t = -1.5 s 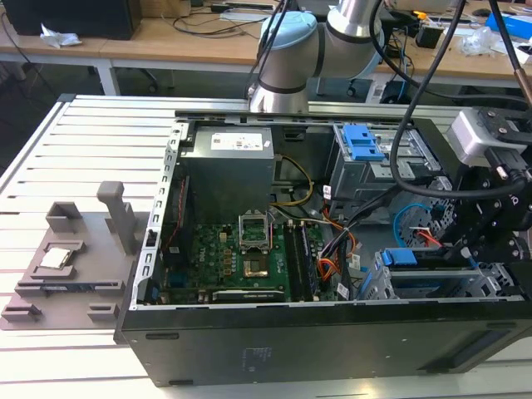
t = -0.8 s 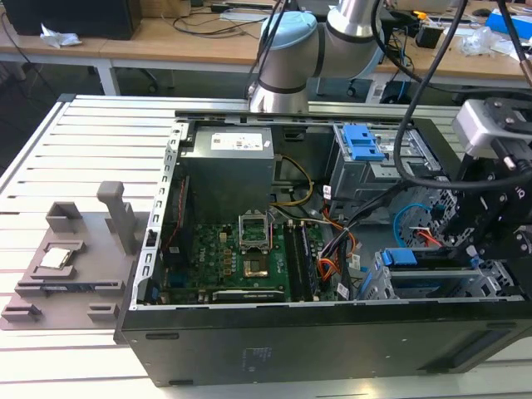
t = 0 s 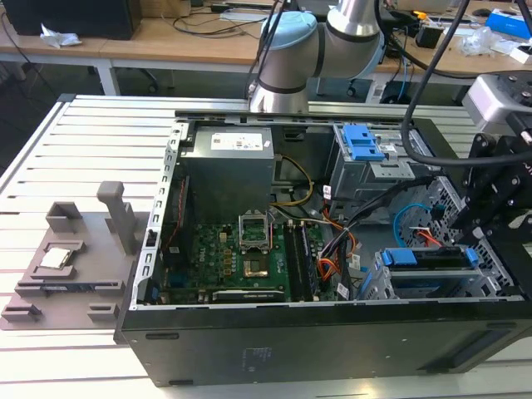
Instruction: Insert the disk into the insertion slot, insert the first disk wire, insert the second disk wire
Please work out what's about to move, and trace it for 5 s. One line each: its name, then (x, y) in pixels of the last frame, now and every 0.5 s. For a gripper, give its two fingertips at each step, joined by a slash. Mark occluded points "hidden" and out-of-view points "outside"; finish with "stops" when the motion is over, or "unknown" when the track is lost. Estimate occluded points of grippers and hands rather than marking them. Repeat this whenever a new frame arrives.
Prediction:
gripper: (457, 223)/(465, 242) (462, 231)/(462, 231) (462, 230)/(462, 231) (462, 230)/(462, 231) (462, 230)/(462, 231) (455, 230)/(455, 231) (443, 230)/(443, 231) (442, 230)/(443, 231) (442, 230)/(442, 231) (438, 218)/(447, 243) (438, 216)/(447, 241)

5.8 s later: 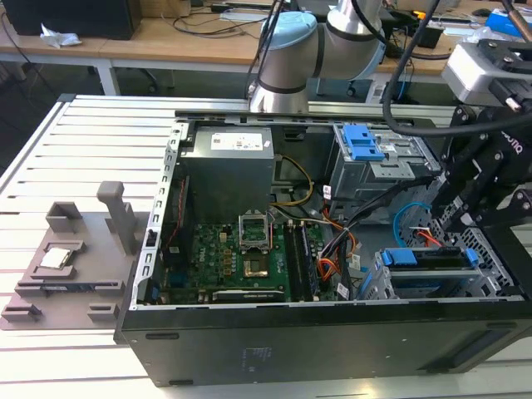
gripper: (440, 204)/(452, 228) (434, 193)/(445, 215) (433, 190)/(446, 213) (426, 189)/(439, 211) (423, 193)/(437, 214) (423, 193)/(437, 215) (429, 203)/(430, 205) (430, 204)/(430, 204) (428, 201)/(432, 208) stops

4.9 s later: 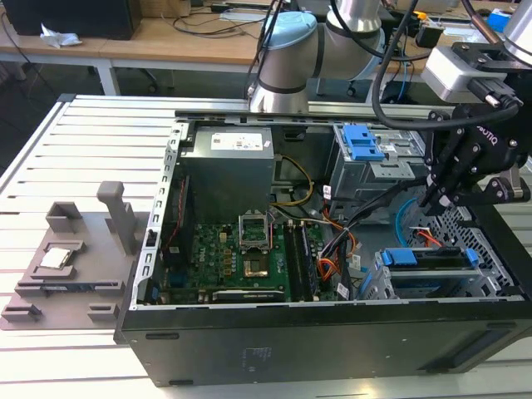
blue SATA cable: (405, 207) (405, 209) (406, 211) (409, 214) (410, 216) stops
gripper: (427, 205)/(430, 209) (428, 207)/(431, 211) (433, 216)/(436, 220) (437, 224)/(440, 229) (437, 224)/(439, 229) (437, 225)/(439, 229) (435, 226)/(438, 231) (434, 228)/(437, 232) (433, 230)/(435, 235) stops

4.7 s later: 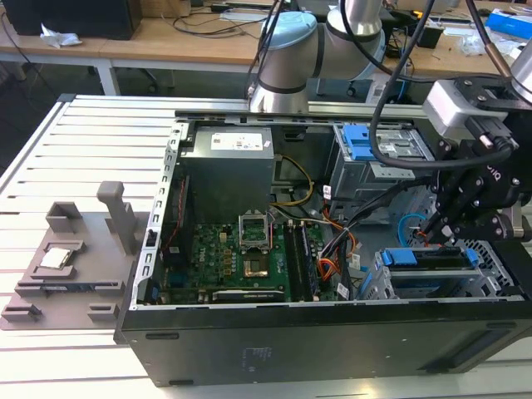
gripper: (431, 232)/(433, 237) (431, 233)/(433, 238) (430, 235)/(432, 239) (428, 236)/(431, 241) (428, 239)/(430, 243) (428, 241)/(430, 245) (427, 244)/(429, 248) (427, 247)/(429, 252) (426, 249)/(428, 253) (425, 247)/(429, 255) (428, 242)/(433, 252)

